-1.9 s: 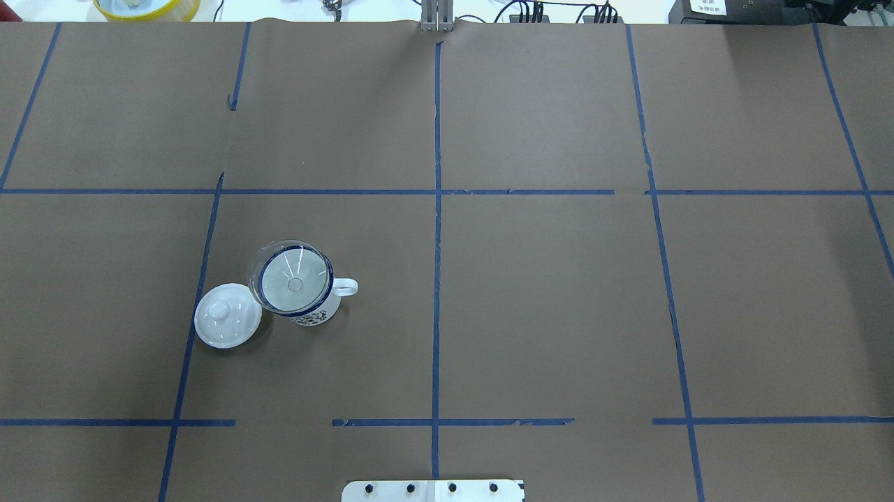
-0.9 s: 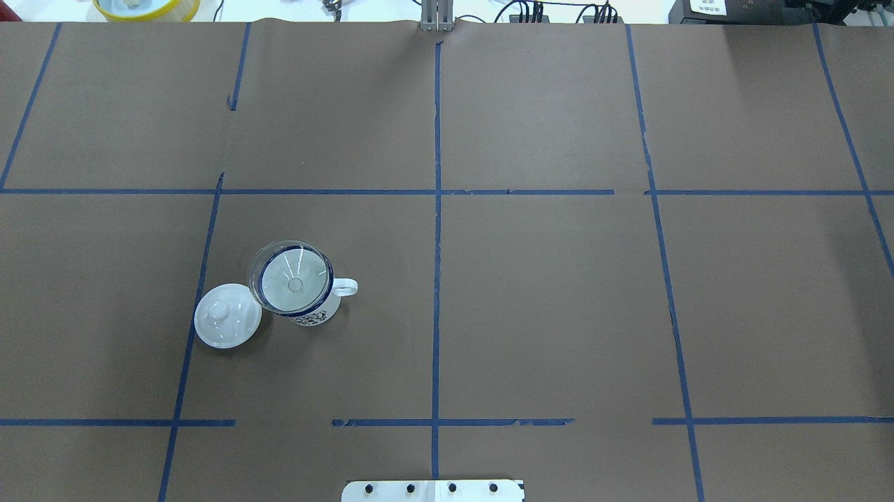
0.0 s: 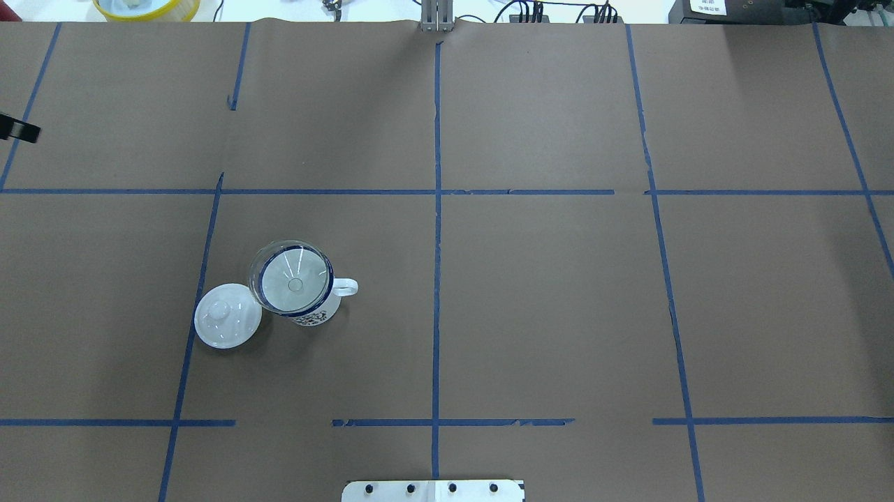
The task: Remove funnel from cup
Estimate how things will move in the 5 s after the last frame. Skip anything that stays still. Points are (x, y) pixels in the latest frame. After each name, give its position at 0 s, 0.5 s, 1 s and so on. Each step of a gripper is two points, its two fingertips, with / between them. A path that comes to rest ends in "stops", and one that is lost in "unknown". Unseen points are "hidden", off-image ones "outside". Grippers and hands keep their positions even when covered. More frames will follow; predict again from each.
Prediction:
clear glass funnel: (292, 278) (292, 278) (292, 278) (292, 278) (288, 273) (268, 256) (266, 220) (282, 166) (297, 112) (300, 112) (303, 118)
robot's left gripper: outside/(44, 138) (161, 186)/(215, 192) (282, 249)/(343, 245) (309, 272)/(359, 269) (315, 276)/(334, 275) (319, 267)/(321, 266) (286, 180)/(289, 179) (310, 95)/(312, 93) (307, 72)/(307, 70) (307, 88)/(308, 84) (298, 102)/(317, 67)

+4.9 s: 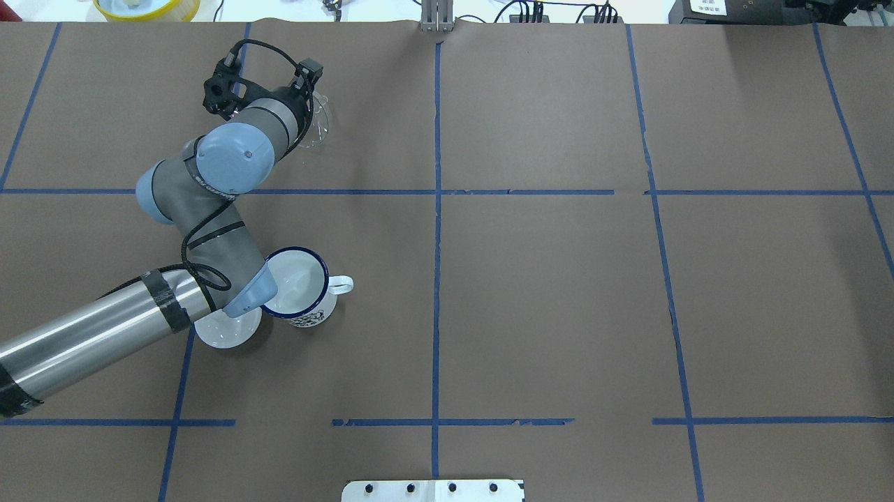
white round lid: (228, 315) (228, 315) (228, 315) (228, 315) (228, 315) (228, 315) (228, 315) (228, 315) (225, 311) (207, 290) (190, 269)
robot's left gripper: (300, 102)/(315, 73) (251, 113)/(289, 81) (158, 132)/(220, 129) (156, 187)/(217, 198) (168, 252)/(221, 268) (178, 291)/(225, 305) (196, 300)/(232, 310) (205, 300)/(233, 308) (209, 302)/(232, 309) (211, 303)/(229, 308) (175, 265)/(196, 270)

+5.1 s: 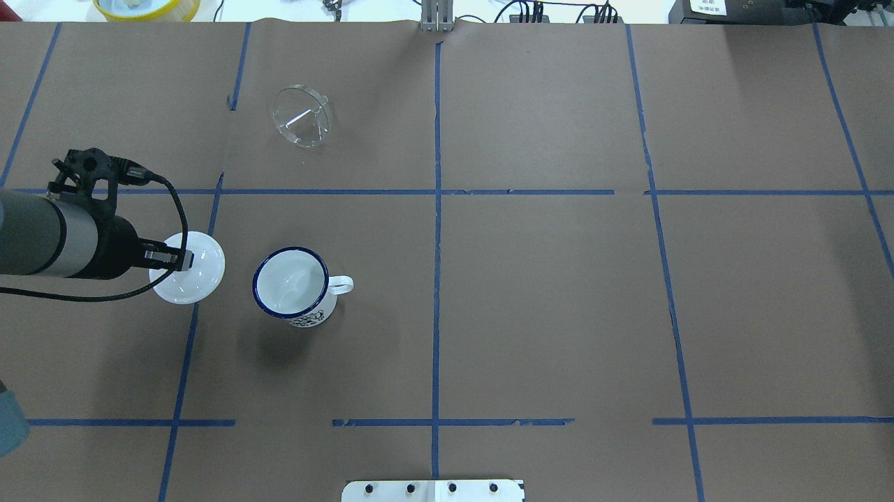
white round lid: (187, 266) (229, 263) (272, 260) (290, 274) (291, 278) stops
robot's left gripper: (171, 257)/(193, 262) (203, 223)/(226, 225) (261, 236)/(285, 236) (276, 262)/(299, 262) (276, 265)/(299, 265) (275, 266)/(298, 266) (274, 266)/(297, 266) stops

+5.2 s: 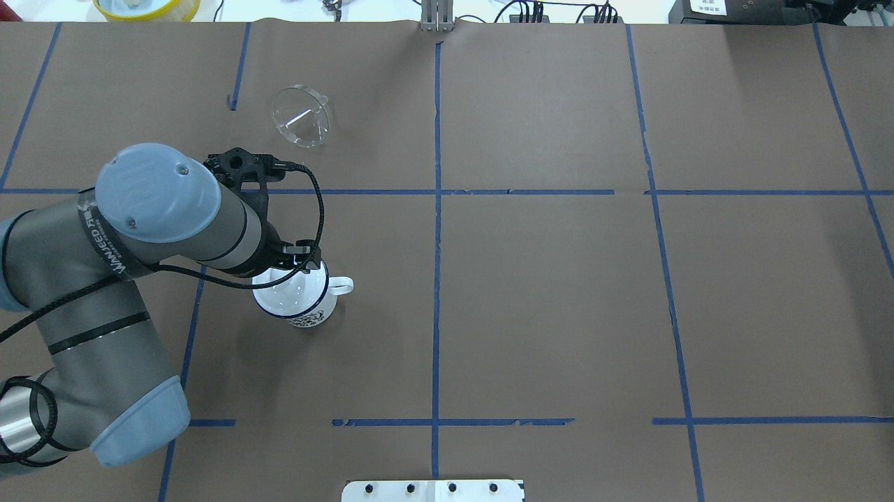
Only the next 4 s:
robot's left gripper: (260, 266)/(304, 266) (188, 206)/(247, 223) outside/(47, 170) outside outside outside outside stops

